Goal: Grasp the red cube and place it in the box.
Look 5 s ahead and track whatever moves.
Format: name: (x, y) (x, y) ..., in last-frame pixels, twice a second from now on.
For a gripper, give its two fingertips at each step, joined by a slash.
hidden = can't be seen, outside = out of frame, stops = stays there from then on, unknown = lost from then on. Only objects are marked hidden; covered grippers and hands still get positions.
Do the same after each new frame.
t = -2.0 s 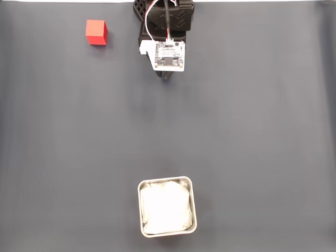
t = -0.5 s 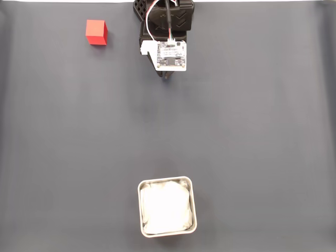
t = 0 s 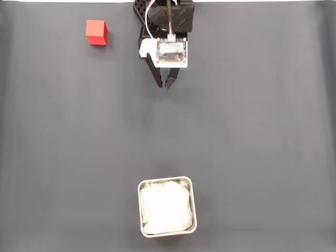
black robot gripper: (161, 87)/(167, 89) (164, 87)/(171, 88) (157, 87)/(164, 89) (136, 80)/(143, 83) (110, 69)/(116, 74) (94, 51)/(99, 57) (81, 33)/(84, 37) (70, 15)/(72, 20) (72, 2)/(74, 9) outside outside

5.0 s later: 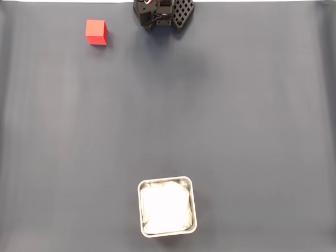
red cube: (97, 32) (97, 32) (97, 32) (97, 32) (97, 32) (97, 32) (97, 32) (97, 30) (96, 27) (95, 26) (80, 25)
black robot gripper: outside (87, 0)/(93, 18) (94, 3)/(91, 29) (96, 10)/(91, 38) (97, 15)/(93, 42) (99, 19)/(96, 45) (100, 22)/(99, 46) (100, 22)/(98, 41) (99, 22)/(97, 37) (99, 21)/(96, 36) (82, 18)/(82, 35)

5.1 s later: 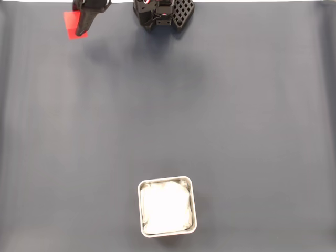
red cube: (76, 25) (71, 45) (82, 84) (96, 123) (127, 155) (150, 176) (162, 195) (166, 203) (167, 208) stops
black robot gripper: (78, 17)/(78, 35) (69, 35)/(78, 55) (76, 75)/(93, 91) (87, 114)/(112, 127) (115, 148)/(142, 156) (137, 170)/(166, 174) (148, 190)/(178, 194) (152, 198)/(181, 201) (154, 202)/(193, 202) (154, 203)/(217, 193) (154, 204)/(224, 192)

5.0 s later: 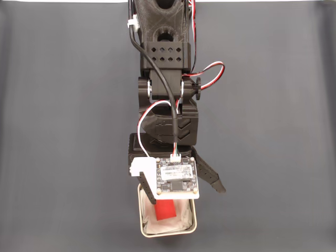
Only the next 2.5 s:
black robot gripper: (154, 204)/(224, 192) (154, 205)/(221, 196) (157, 170)/(204, 164) (161, 125)/(183, 124) (164, 91)/(170, 93) (164, 77)/(169, 79)

